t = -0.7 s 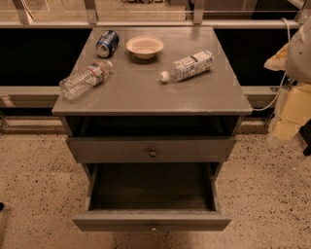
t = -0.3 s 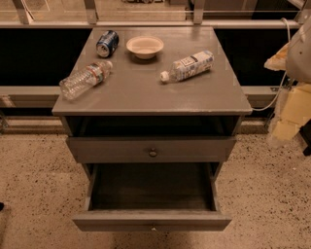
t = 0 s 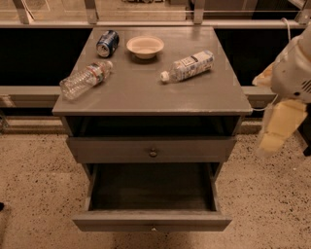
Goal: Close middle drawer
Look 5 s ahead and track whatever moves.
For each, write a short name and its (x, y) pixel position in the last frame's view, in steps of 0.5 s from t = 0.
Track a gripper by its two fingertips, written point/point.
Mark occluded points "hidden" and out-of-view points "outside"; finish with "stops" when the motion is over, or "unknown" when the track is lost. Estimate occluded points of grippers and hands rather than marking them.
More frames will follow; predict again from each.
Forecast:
robot gripper: (253, 82)/(261, 154) (222, 127)/(229, 206) (211, 145)/(214, 224) (211, 151)/(208, 227) (211, 157)/(201, 229) (199, 172)/(192, 236) (187, 187)/(183, 243) (177, 206)/(174, 245) (172, 225)/(170, 240) (169, 234)/(169, 238) (171, 237)/(171, 240)

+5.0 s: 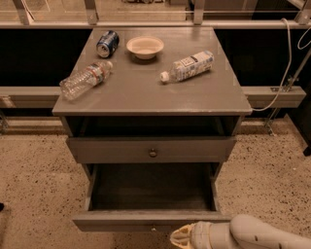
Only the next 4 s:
grey wooden drawer with knob: (152, 196) (152, 196) (152, 196) (152, 189) (152, 181) (153, 173) (153, 169) (153, 166) (153, 162)
robot gripper: (171, 237)/(171, 240) (173, 235)/(173, 239) (173, 231)/(173, 233) (172, 222)/(172, 225) (168, 213)/(168, 216) (163, 204)/(163, 206) (159, 198)/(159, 201) (158, 195)/(158, 198) (160, 192)/(160, 195)

